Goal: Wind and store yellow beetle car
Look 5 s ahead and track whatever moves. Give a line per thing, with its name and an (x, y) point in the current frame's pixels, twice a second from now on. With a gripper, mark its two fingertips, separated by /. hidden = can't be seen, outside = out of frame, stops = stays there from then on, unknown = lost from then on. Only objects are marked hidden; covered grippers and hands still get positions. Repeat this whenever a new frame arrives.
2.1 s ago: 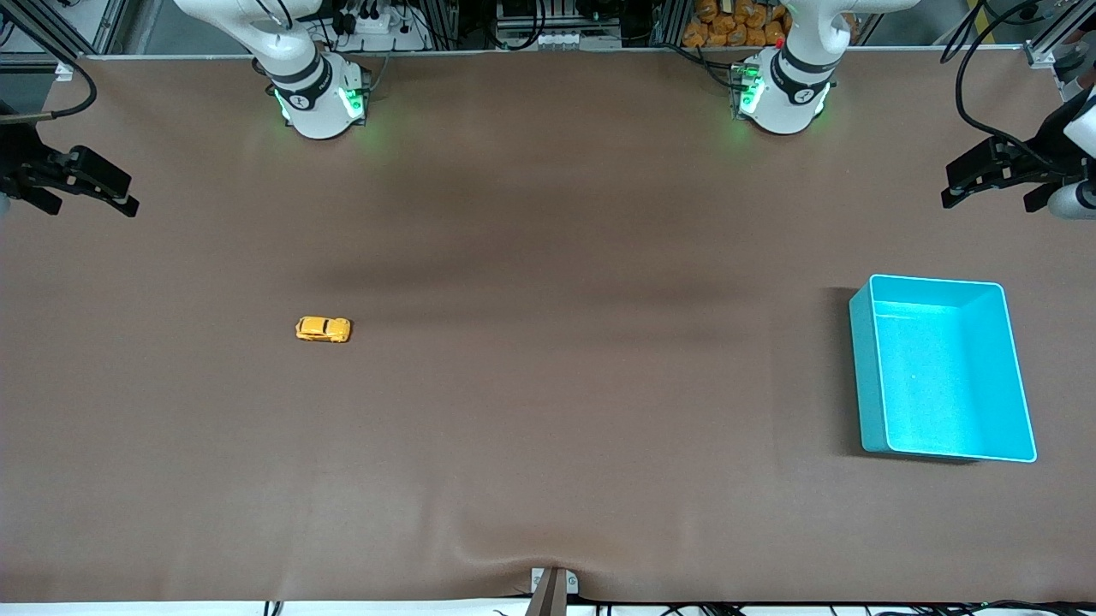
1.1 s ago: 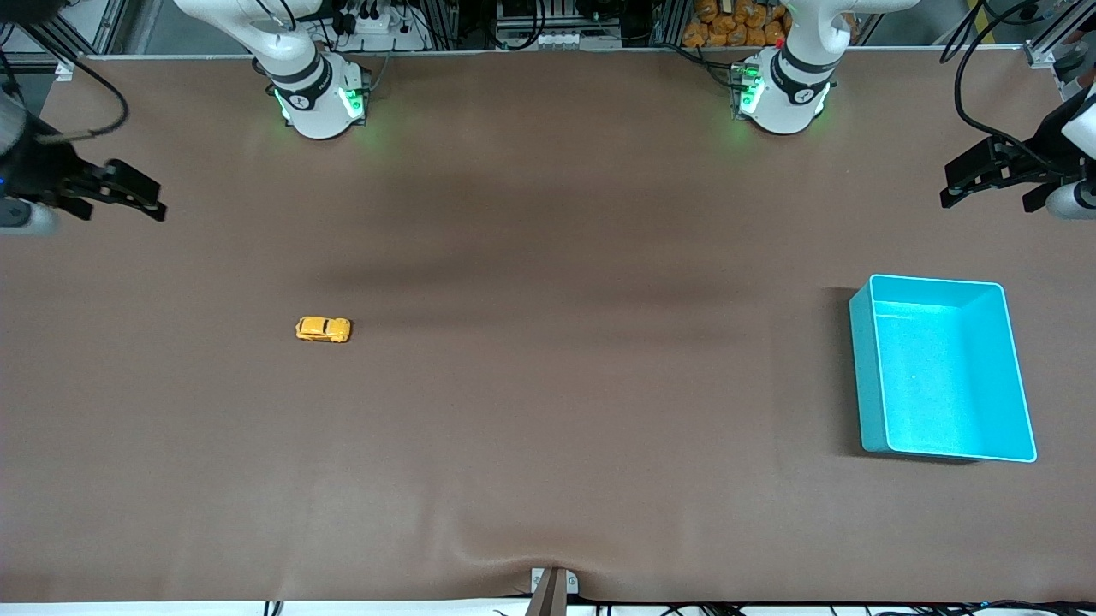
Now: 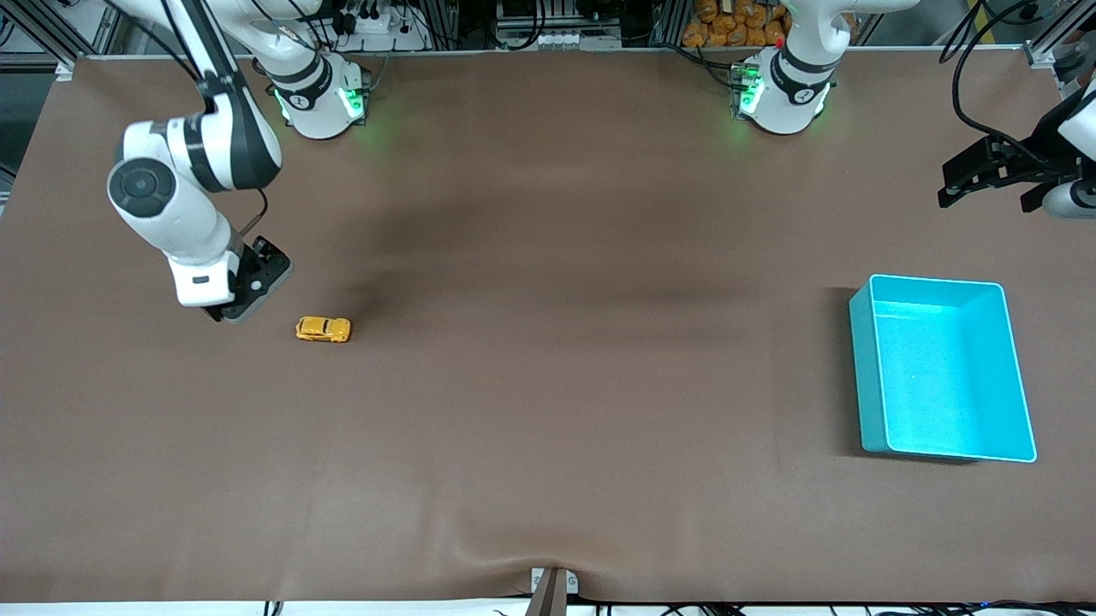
yellow beetle toy car: (324, 329) (324, 329) (324, 329) (324, 329) (327, 329) (315, 329) (290, 330) (245, 330) (193, 330) (154, 329) (140, 329)
robot's right gripper: (236, 312)/(274, 276) (276, 335)/(296, 293) (304, 342)/(316, 300) (318, 345)/(327, 310) (327, 338)/(331, 319) (325, 339)/(329, 320) (290, 341)/(295, 322) (252, 342)/(256, 323) (193, 342)/(199, 322) (149, 339)/(156, 321) (138, 342)/(146, 317)

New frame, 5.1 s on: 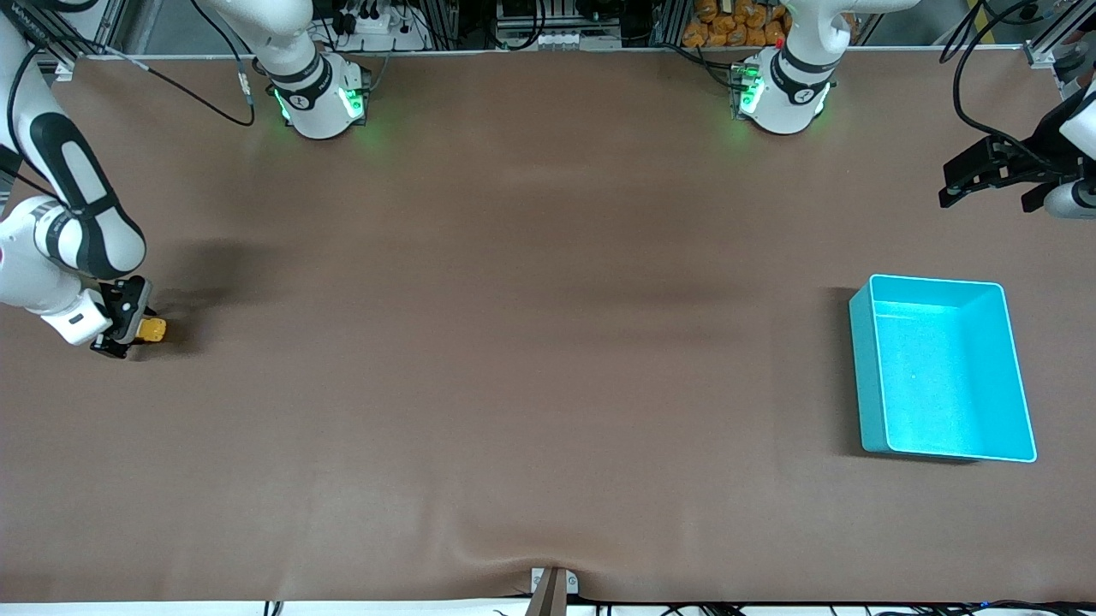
yellow beetle toy car: (139, 329) (271, 340) (488, 336) (712, 330) (795, 329) stops
robot's left gripper: (945, 201)/(1021, 205) (945, 201)/(1021, 205) (945, 201)/(1021, 205) (946, 201)/(1021, 205) (947, 201)/(1023, 205) (948, 202)/(1023, 205) (935, 241)/(1004, 242) (895, 315)/(956, 309) (863, 358)/(914, 340) (834, 362)/(875, 335) (804, 347)/(838, 319)
robot's right gripper: (137, 343)/(147, 315) (116, 347)/(130, 305) (87, 344)/(100, 299) (19, 328)/(37, 276) outside/(6, 228) outside/(46, 206) outside/(55, 212) outside/(69, 197) (30, 199)/(107, 196) (52, 179)/(128, 177) (54, 178)/(131, 176)

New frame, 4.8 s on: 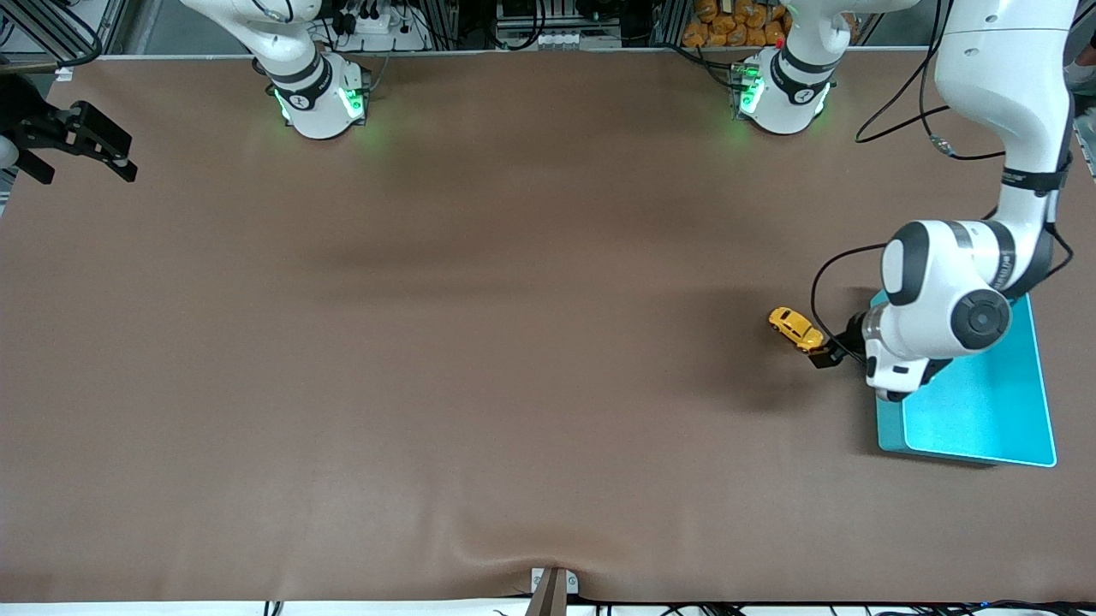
yellow beetle toy car: (795, 329) (795, 329) (798, 329) (802, 329) (844, 335) (927, 348) (973, 362) (970, 372) (949, 371) (939, 370) (938, 371)
robot's left gripper: (814, 353)/(851, 324) (795, 340)/(821, 307) (793, 341)/(814, 308) (794, 336)/(804, 319) (839, 343)/(853, 325) (931, 353)/(953, 341) (975, 370)/(1000, 365) (958, 378)/(982, 376) (936, 371)/(959, 371) (921, 381)/(962, 382) (966, 362)/(1024, 362)
robot's right gripper: (55, 178)/(132, 176) (59, 187)/(134, 183) (57, 201)/(133, 195) (50, 212)/(126, 207) (47, 206)/(124, 201) (47, 204)/(123, 201) (34, 203)/(110, 203) (29, 202)/(104, 203) (31, 201)/(107, 201) (27, 200)/(103, 200) (13, 198)/(91, 198)

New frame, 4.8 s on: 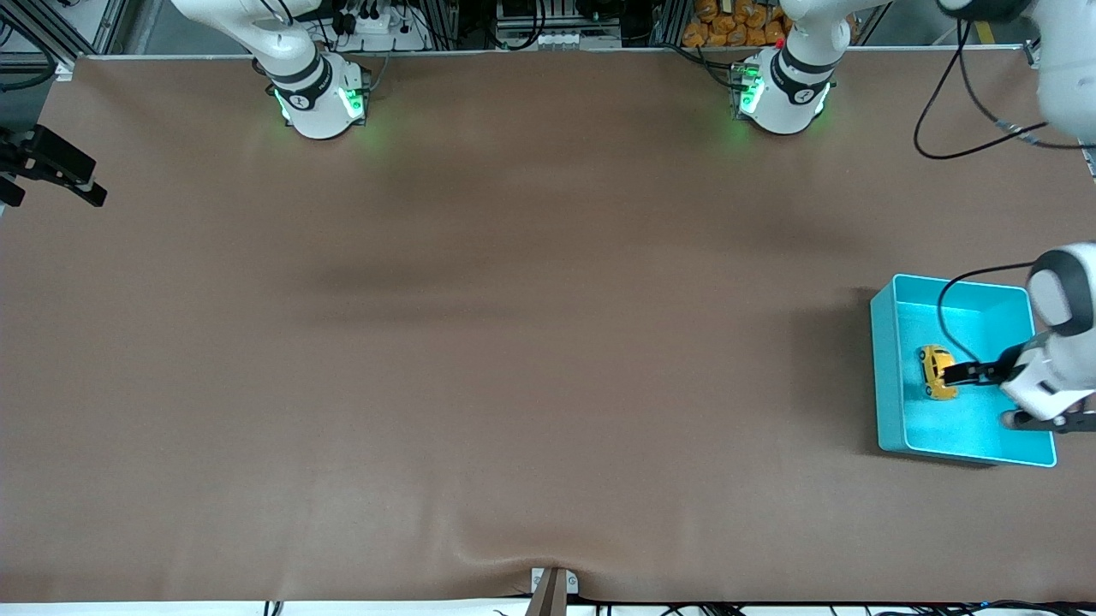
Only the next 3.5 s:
robot's left gripper: (948, 382)/(1001, 383) (944, 339)/(1004, 337) (890, 268)/(958, 265) (943, 208)/(1018, 204) (939, 207)/(1012, 203) (953, 193)/(1029, 188) (943, 186)/(1020, 182) (939, 185)/(1016, 183)
robot's right gripper: (24, 200)/(100, 199) (10, 197)/(87, 198) (8, 197)/(86, 198) (2, 196)/(79, 198) stops

